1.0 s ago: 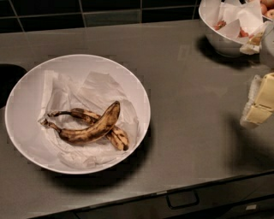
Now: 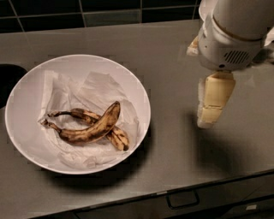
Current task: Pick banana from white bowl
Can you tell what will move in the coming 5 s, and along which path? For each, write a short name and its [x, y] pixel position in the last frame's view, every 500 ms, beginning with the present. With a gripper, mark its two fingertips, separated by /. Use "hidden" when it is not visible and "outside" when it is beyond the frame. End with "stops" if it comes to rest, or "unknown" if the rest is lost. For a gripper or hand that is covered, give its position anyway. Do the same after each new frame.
robot gripper with yellow fingers: [204, 126]/[189, 53] [192, 126]/[174, 53] [180, 125]/[158, 53] [168, 126]/[144, 48] [154, 130]/[129, 49] [144, 133]/[117, 52] [141, 133]/[114, 52] [132, 135]/[105, 56] [123, 136]/[96, 61] [117, 138]/[89, 67] [112, 139]/[85, 74]

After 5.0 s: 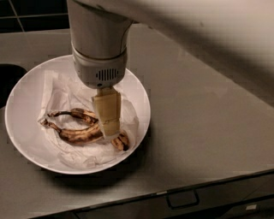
robot gripper with yellow fingers: [112, 139]/[85, 74] [109, 139]/[83, 79] [110, 140]/[83, 83] [110, 140]/[83, 86] [110, 140]/[83, 90] [110, 140]/[83, 91] [111, 141]/[85, 93] [113, 141]/[87, 95] [114, 140]/[90, 99] [112, 133]/[98, 112] [111, 130]/[101, 116]

